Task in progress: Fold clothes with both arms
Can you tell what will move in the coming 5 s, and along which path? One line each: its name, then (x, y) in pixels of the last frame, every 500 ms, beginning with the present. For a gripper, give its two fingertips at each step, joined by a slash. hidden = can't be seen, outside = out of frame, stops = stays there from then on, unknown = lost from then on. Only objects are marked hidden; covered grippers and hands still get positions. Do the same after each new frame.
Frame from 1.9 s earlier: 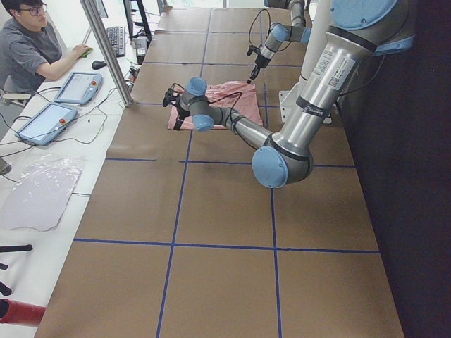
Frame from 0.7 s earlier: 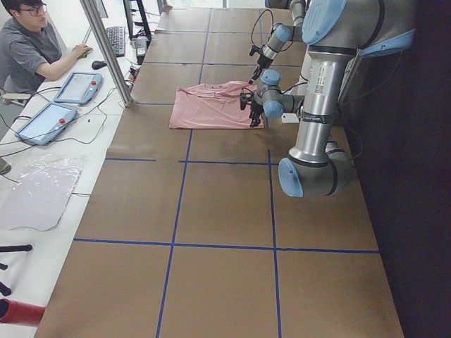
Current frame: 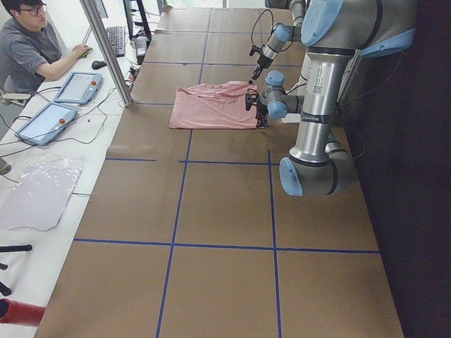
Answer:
pink shirt: (216, 106) (216, 106) (216, 106) (216, 106) (218, 106) (223, 106) (228, 105) (229, 105) (225, 106) (221, 107) (219, 108)
robot's left gripper: (258, 127)/(257, 119) (261, 127)/(261, 121) (263, 128)/(262, 122) (262, 127)/(262, 123) (262, 124)/(262, 124) (270, 105)/(270, 105) (274, 88)/(274, 88) (245, 93)/(245, 93) (209, 107)/(210, 105) (178, 128)/(183, 118) (180, 121)/(187, 109)
robot's right gripper: (250, 84)/(250, 84) (250, 84)/(250, 84) (250, 84)/(250, 84) (250, 84)/(250, 84) (250, 84)/(250, 84) (253, 75)/(253, 75) (256, 69)/(256, 69) (239, 72)/(239, 72) (210, 76)/(210, 76) (182, 83)/(186, 75) (181, 76)/(184, 67)

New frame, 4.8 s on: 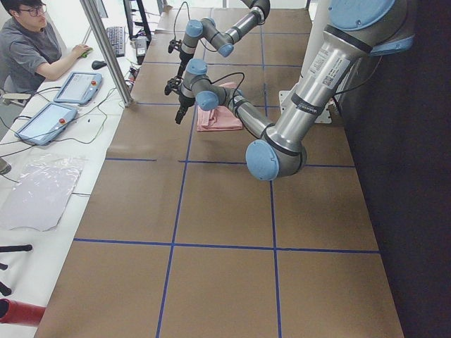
robot's left gripper: (178, 124)/(185, 112) (183, 120)/(190, 108) (173, 124)/(186, 113) (150, 162)/(170, 152) (166, 219)/(183, 200) (181, 254)/(195, 230) (190, 258)/(202, 233) (191, 257)/(203, 232) (191, 258)/(203, 233) (195, 259)/(206, 233) (199, 258)/(206, 231)
robot's right gripper: (180, 79)/(184, 70) (183, 65)/(185, 57) (191, 36)/(190, 27) (201, 9)/(199, 2) (219, 5)/outside (228, 6)/(228, 0) (230, 8)/(230, 2) (231, 8)/(231, 2) (234, 9)/(234, 4) stops

